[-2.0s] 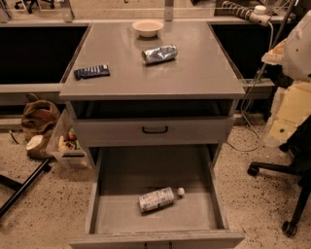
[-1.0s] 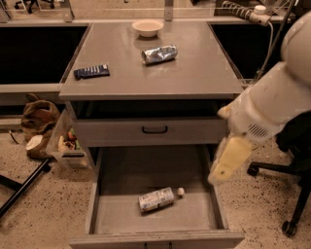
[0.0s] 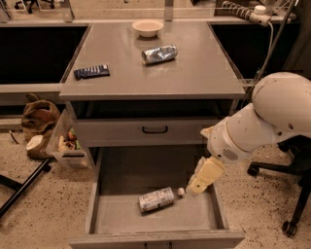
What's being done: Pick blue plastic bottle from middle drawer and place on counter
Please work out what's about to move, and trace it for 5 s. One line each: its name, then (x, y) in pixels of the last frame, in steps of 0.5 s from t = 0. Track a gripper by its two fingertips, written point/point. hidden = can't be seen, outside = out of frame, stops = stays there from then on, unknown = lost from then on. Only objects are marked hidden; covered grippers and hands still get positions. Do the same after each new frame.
robot gripper with yellow fingers: (190, 194)/(201, 132) (173, 198)/(190, 139) (156, 199)/(176, 147) (145, 195)/(166, 150) (144, 196)/(163, 153) (151, 199)/(158, 158) (159, 202)/(158, 164) (159, 205)/(160, 166) (164, 210)/(166, 172) (166, 210)/(168, 176) (163, 207)/(166, 179)

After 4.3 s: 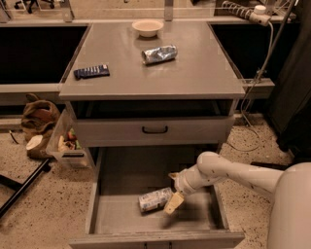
plastic bottle with white cap: (160, 199) (160, 197) (159, 195) (159, 196) (168, 191) (177, 180) (179, 169) (180, 159) (184, 141) (190, 120) (192, 112)
robot gripper with yellow fingers: (167, 212)/(169, 175) (164, 208)/(167, 178) (161, 205)/(164, 181) (160, 205)/(163, 186) (169, 201)/(172, 182) (178, 191)/(181, 172) (179, 180)/(183, 161) (180, 169)/(185, 150) (185, 152)/(189, 131) (192, 132)/(194, 109) (193, 125)/(196, 101)

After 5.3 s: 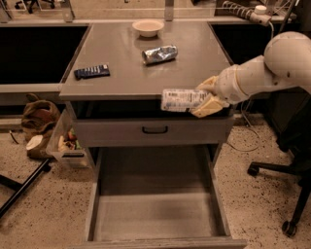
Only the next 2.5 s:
plastic bottle with white cap: (192, 101) (188, 78) (185, 70) (183, 69) stops
robot gripper with yellow fingers: (192, 113)/(195, 90) (190, 91)/(192, 67) (187, 82)/(190, 59) (185, 81)/(187, 59) stops

